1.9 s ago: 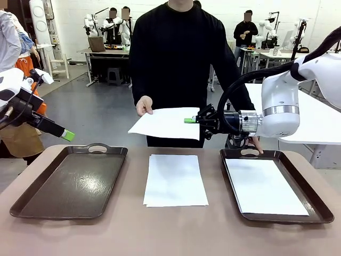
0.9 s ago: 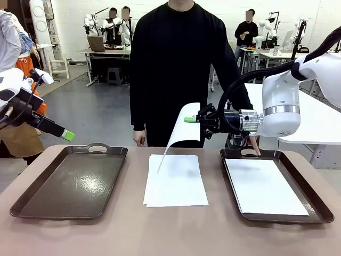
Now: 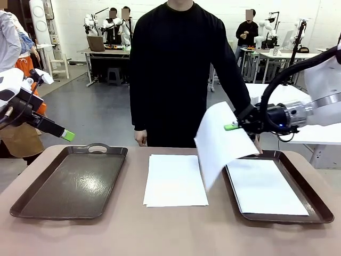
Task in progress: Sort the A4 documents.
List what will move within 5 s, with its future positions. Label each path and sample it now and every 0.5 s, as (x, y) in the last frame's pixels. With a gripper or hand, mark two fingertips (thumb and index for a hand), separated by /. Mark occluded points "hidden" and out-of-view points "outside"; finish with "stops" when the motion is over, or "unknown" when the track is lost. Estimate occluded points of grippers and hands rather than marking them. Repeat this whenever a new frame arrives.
white A4 paper sheet: (219, 141) (238, 156) (244, 166) (258, 174) (266, 177) (270, 180) (271, 181) (270, 182) (270, 183) stops
hand on the right: (250, 143)/(262, 153) (249, 142)/(262, 151) (249, 142)/(262, 150) (248, 142)/(261, 149) (249, 143)/(261, 149) (250, 144)/(262, 148) (250, 143)/(263, 147) (234, 137)/(243, 142) (210, 137)/(211, 140) (209, 141)/(211, 144) (206, 141)/(208, 144)
robot's right gripper: (224, 129)/(224, 129) (238, 144)/(238, 144) (248, 157)/(248, 157) (267, 164)/(267, 164) (276, 168)/(275, 168) (279, 171)/(279, 171) (281, 174)/(281, 174) (280, 177)/(276, 174) (288, 176)/(277, 170) (301, 169)/(283, 162) (304, 167)/(284, 160)

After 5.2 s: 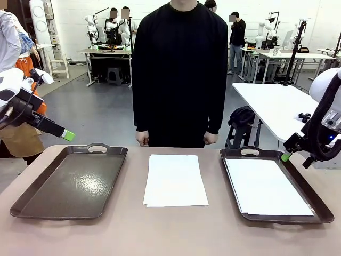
white A4 paper sheet: (175, 179) (175, 179) (175, 179) (175, 179) (175, 179) (175, 179) (175, 179) (175, 179) (175, 179) (175, 178) (173, 167)
hand on the left: (146, 143)/(143, 145) (146, 143)/(143, 145) (146, 143)/(143, 145) (146, 143)/(143, 145) (146, 143)/(143, 145) (146, 143)/(143, 145) (146, 143)/(142, 145) (148, 142)/(146, 145) (154, 143)/(152, 148) (154, 150)/(151, 151) (154, 145)/(150, 146)
hand on the right: (205, 141)/(207, 144) (205, 140)/(207, 144) (205, 140)/(207, 144) (205, 140)/(207, 144) (204, 140)/(207, 143) (204, 140)/(207, 143) (204, 140)/(206, 143) (201, 138)/(204, 142) (197, 136)/(199, 143) (192, 141)/(196, 151) (190, 138)/(194, 147)
robot's right gripper: (304, 167)/(284, 160) (304, 167)/(284, 160) (304, 167)/(284, 160) (300, 153)/(284, 152) (288, 146)/(280, 150) (289, 128)/(284, 130) stops

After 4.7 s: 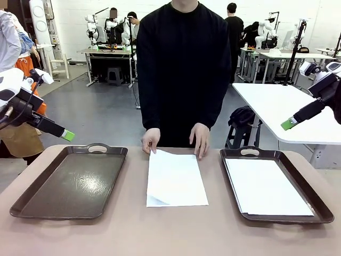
white A4 paper sheet: (175, 178) (172, 161) (169, 144) (170, 137) (174, 133) (178, 130) (182, 128) (182, 129) (183, 130) (181, 126) (181, 127)
hand on the left: (155, 152)/(151, 153) (153, 140)/(150, 141) (152, 127)/(149, 130) (154, 123)/(151, 126) (158, 122)/(155, 125) (130, 132)/(121, 138) (102, 142)/(86, 152) (103, 142)/(90, 152) (110, 140)/(95, 150) stops
hand on the right: (191, 143)/(196, 155) (189, 135)/(193, 142) (187, 127)/(191, 129) (189, 124)/(193, 126) (194, 123)/(198, 124) (195, 121)/(199, 122) (196, 119)/(200, 121) stops
robot's left gripper: (71, 137)/(58, 129) (71, 137)/(58, 129) (71, 137)/(58, 129) (71, 137)/(58, 129) (71, 137)/(58, 129) (71, 137)/(58, 129) (71, 137)/(58, 129) (71, 137)/(58, 129) (71, 137)/(58, 129) (75, 141)/(62, 134) (102, 120)/(90, 121)

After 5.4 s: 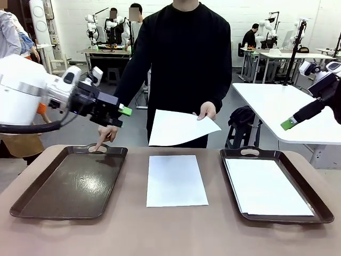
white A4 paper sheet: (181, 127) (179, 127) (178, 127) (177, 127) (178, 126) (179, 126) (180, 125) (176, 145) (167, 140) (165, 137) (165, 135)
hand on the right: (198, 119)/(202, 121) (198, 119)/(201, 121) (197, 118)/(201, 120) (196, 118)/(201, 120) (197, 118)/(201, 119) (198, 117)/(201, 119) (198, 117)/(201, 119) (204, 118)/(207, 123) (197, 134)/(202, 136) (200, 140)/(203, 142) (204, 144)/(207, 146)
robot's left gripper: (129, 112)/(121, 123) (147, 122)/(139, 135) (158, 122)/(152, 138) (162, 115)/(158, 134) (165, 122)/(163, 134) (165, 125)/(165, 127) (165, 125)/(165, 125) (163, 134)/(163, 134) (165, 126)/(165, 126) stops

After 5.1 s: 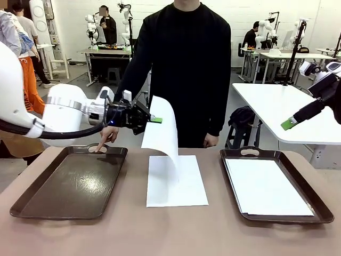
white A4 paper sheet: (165, 134) (139, 134) (107, 171) (91, 170) (84, 172) (82, 174) (82, 175) (81, 174) stops
hand on the left: (112, 141)/(96, 151) (112, 141)/(96, 150) (112, 140)/(98, 149) (112, 139)/(99, 147) (112, 140)/(99, 146) (112, 140)/(99, 146) (112, 140)/(98, 145) (113, 138)/(99, 144) (127, 137)/(119, 141) (146, 139)/(143, 141) (147, 141)/(143, 143)
robot's left gripper: (162, 121)/(162, 122) (133, 123)/(133, 123) (107, 152)/(106, 152) (89, 154)/(89, 154) (75, 156)/(75, 156) (74, 161)/(74, 161) (71, 162)/(71, 162) (72, 165)/(72, 165) (71, 167)/(69, 168) (72, 166)/(64, 171) (70, 166)/(56, 171)

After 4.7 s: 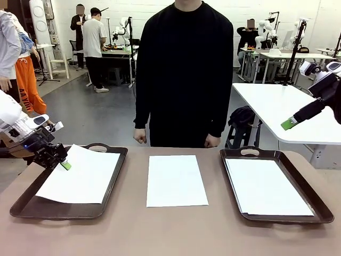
hand on the right: (206, 146)/(209, 147) (207, 146)/(209, 147) (206, 146)/(209, 147) (207, 146)/(209, 147) (207, 146)/(209, 147) (207, 146)/(209, 147) (206, 146)/(208, 147) (206, 146)/(208, 147) (205, 145)/(208, 147) (205, 145)/(208, 147) (200, 142)/(202, 147)
robot's left gripper: (70, 166)/(59, 172) (70, 165)/(58, 170) (70, 163)/(55, 169) (70, 163)/(55, 169) (70, 163)/(55, 169) (71, 163)/(56, 168) (84, 135)/(70, 137) (76, 125)/(66, 121) (73, 120)/(65, 117) (74, 123)/(66, 120) (74, 123)/(66, 120)

